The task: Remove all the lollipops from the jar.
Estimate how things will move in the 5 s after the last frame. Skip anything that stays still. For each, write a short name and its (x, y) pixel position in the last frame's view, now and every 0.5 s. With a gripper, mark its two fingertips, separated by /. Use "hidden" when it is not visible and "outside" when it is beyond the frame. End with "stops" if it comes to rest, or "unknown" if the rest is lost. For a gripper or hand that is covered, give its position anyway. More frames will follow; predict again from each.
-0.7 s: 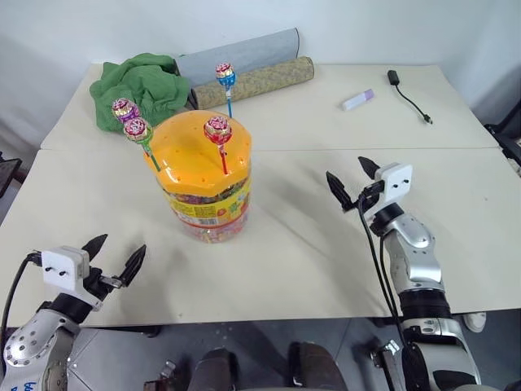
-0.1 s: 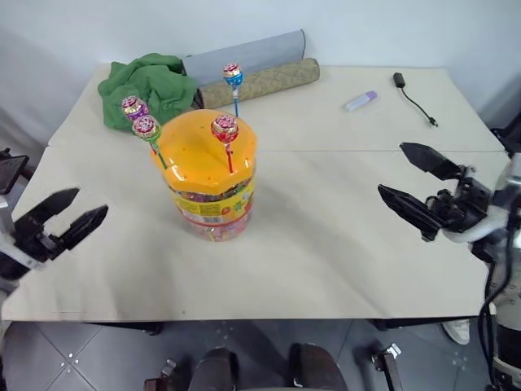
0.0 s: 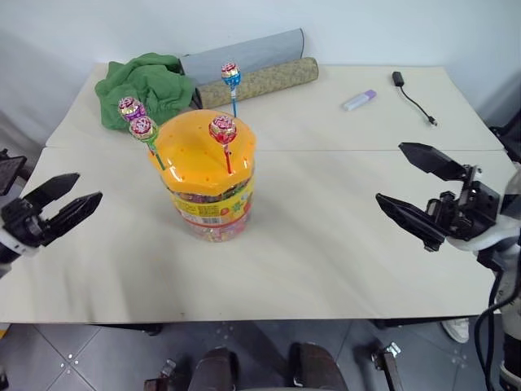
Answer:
purple lollipop: (138, 118) (111, 93) (83, 69) (50, 116) (68, 242) (85, 245) (84, 245) (85, 245) (86, 244) (82, 247) (79, 248)
green lollipop: (147, 138) (147, 138) (146, 137) (150, 136) (154, 135) (155, 135) (133, 115) (111, 142) (127, 237) (128, 239) (128, 241)
red lollipop: (225, 138) (225, 138) (225, 138) (229, 138) (232, 138) (233, 138) (232, 138) (232, 137) (234, 136) (229, 137) (257, 141)
blue lollipop: (232, 85) (233, 84) (233, 83) (236, 83) (240, 84) (242, 82) (241, 83) (241, 82) (242, 82) (237, 82) (234, 82)
left gripper: (80, 173)/(103, 192) (85, 124)/(101, 135) (91, 75)/(99, 78) (67, 111)/(72, 113) (79, 224)/(84, 229) (116, 153)/(125, 172) (158, 124)/(162, 137) (125, 152)/(130, 155) (124, 229)/(129, 236) (113, 194)/(120, 214) (115, 174)/(122, 203)
right gripper: (398, 145)/(376, 195) (384, 152)/(365, 213) (370, 160)/(354, 231) (347, 174)/(341, 249) (327, 198)/(334, 264) (366, 165)/(369, 233) (364, 173)/(364, 242) (347, 179)/(345, 242) (315, 183)/(307, 232) (265, 149)/(249, 193) (263, 133)/(247, 167)

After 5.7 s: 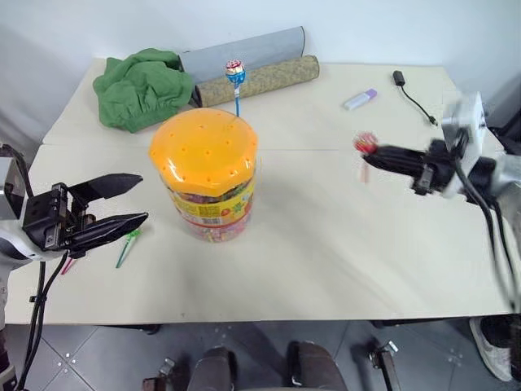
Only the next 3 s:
red lollipop: (366, 152) (377, 212) (382, 224) (378, 223) (383, 226) (379, 222) (383, 223)
blue lollipop: (236, 82) (224, 82) (230, 82) (227, 76) (370, 80) (427, 222) (418, 231)
left gripper: (143, 178)/(149, 214) (153, 197)/(156, 234) (111, 179)/(122, 205) (101, 170)/(115, 194) (152, 180)/(159, 215) (168, 199)/(173, 231) (132, 195)/(143, 220)
right gripper: (364, 150)/(362, 156) (384, 200)/(375, 213) (284, 114)/(270, 130) (223, 82)/(217, 88) (357, 87)/(353, 91) (418, 222)/(414, 226) (425, 170)/(401, 204)

